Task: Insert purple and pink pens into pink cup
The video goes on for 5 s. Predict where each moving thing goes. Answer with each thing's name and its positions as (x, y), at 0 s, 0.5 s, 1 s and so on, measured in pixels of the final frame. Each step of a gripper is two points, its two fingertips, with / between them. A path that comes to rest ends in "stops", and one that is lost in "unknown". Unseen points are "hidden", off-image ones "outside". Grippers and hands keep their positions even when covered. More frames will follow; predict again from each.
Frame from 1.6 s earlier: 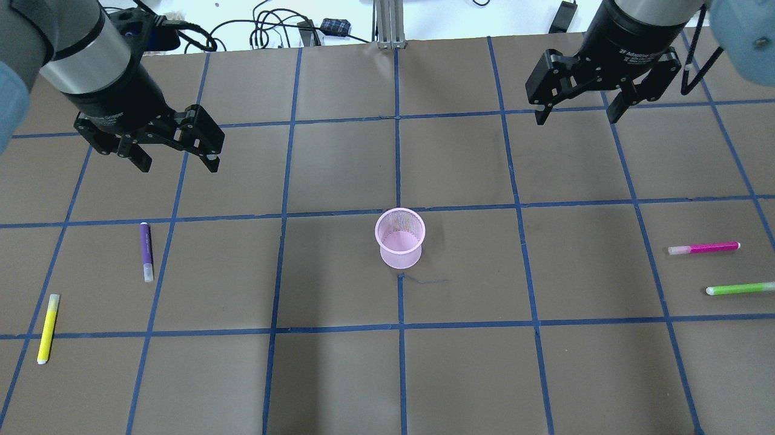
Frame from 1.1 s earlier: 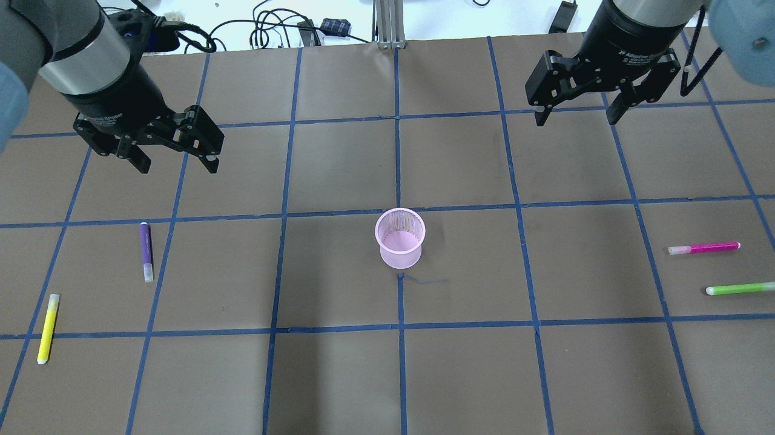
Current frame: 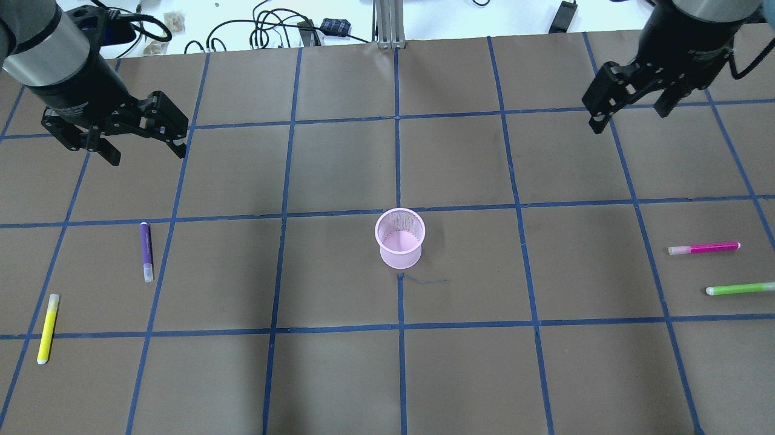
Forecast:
purple pen: (147, 251) (147, 251) (147, 251) (147, 251) (147, 251) (147, 251) (147, 251) (147, 251) (147, 251) (148, 251) (138, 235)
pink pen: (704, 248) (704, 248) (704, 248) (704, 248) (704, 248) (704, 248) (704, 248) (703, 245) (702, 241) (713, 227) (690, 193)
robot's left gripper: (122, 161)/(182, 154) (85, 165)/(141, 151) (98, 194)/(146, 178) (100, 229)/(144, 212) (113, 236)/(154, 220) (122, 234)/(158, 220) (127, 236)/(157, 223) (129, 236)/(156, 225) (132, 235)/(155, 225) (140, 235)/(151, 230) (133, 220)/(140, 217)
robot's right gripper: (596, 128)/(657, 113) (711, 154)/(745, 126) (774, 189)/(774, 152) (773, 209)/(755, 171) (747, 235)/(731, 200) (732, 246)/(717, 213) (734, 249)/(720, 219) (729, 241)/(724, 231) (728, 240)/(724, 233) (741, 227)/(738, 220) (733, 190)/(729, 182)

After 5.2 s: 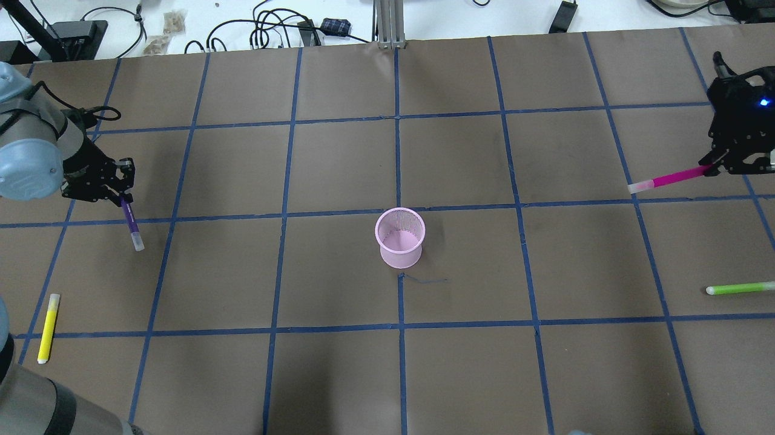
purple pen: (131, 222) (129, 197) (133, 187) (142, 179) (155, 169) (186, 157) (240, 161) (308, 181) (375, 201) (395, 214) (396, 220)
pink pen: (668, 179) (575, 175) (485, 190) (449, 207) (424, 222) (412, 231) stops
robot's left gripper: (123, 203)/(130, 200) (119, 173)/(127, 170) (124, 161)/(132, 159) (131, 154)/(139, 151) (141, 144)/(150, 142) (169, 130)/(178, 127) (239, 119)/(248, 115) (319, 133)/(327, 129) (363, 168)/(371, 163) (373, 182)/(380, 178) (373, 188)/(381, 184)
robot's right gripper: (709, 174)/(705, 165) (614, 166)/(611, 158) (519, 185)/(517, 176) (466, 210)/(465, 201) (448, 216)/(448, 207) (455, 218)/(460, 183) (496, 192)/(513, 149) (559, 166)/(602, 132) (556, 132)/(622, 127) (551, 121)/(617, 128) (549, 121)/(614, 129)

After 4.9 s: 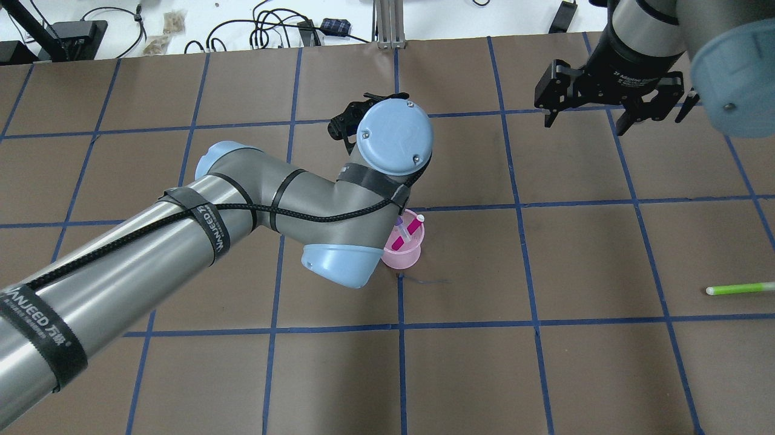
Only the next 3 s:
purple pen: (396, 219) (392, 230) (390, 238) stops
robot's left gripper: (373, 187)/(381, 183) (366, 200)/(383, 190) (359, 201)/(394, 182) (323, 170)/(371, 153) (245, 142)/(300, 137) (186, 148)/(244, 135) (173, 158)/(232, 150)

